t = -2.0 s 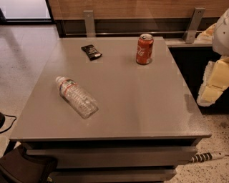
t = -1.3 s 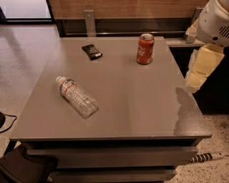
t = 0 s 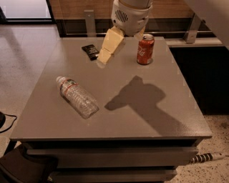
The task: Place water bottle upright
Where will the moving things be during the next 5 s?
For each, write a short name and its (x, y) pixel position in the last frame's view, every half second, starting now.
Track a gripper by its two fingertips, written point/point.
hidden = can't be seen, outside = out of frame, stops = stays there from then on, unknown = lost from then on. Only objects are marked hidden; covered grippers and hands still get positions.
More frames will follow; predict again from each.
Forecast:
robot gripper with yellow fingers: (101, 65)/(140, 39) (91, 69)/(133, 41) (81, 72)/(127, 43) (70, 78)/(119, 48) (56, 87)/(106, 57) (46, 95)/(97, 66) (44, 100)/(93, 74) (48, 103)/(94, 79) (54, 106)/(93, 85) (64, 102)/(89, 87) (65, 101)/(83, 88)

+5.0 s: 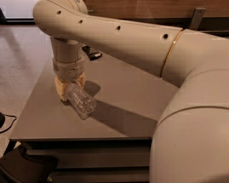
clear plastic water bottle: (77, 95) (77, 95) (78, 91) (85, 79) (90, 69) (87, 61) (82, 55) (71, 50) (67, 50) (62, 59) (58, 69)
robot gripper with yellow fingers: (65, 101)/(83, 88) (65, 101)/(83, 88) (65, 97)/(83, 84) (72, 84)/(88, 71) (76, 72)/(89, 61) (72, 63)/(83, 50) (67, 57)/(78, 44) (56, 53)/(68, 39) (52, 53)/(63, 39) (48, 61)/(60, 47) (44, 70)/(56, 56)

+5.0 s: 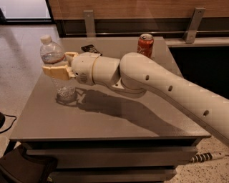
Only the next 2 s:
clear plastic water bottle: (58, 69) (60, 75) (63, 80) stops
robot gripper with yellow fingers: (44, 70)/(56, 56) (47, 76)/(59, 62) (49, 83)/(63, 68) stops

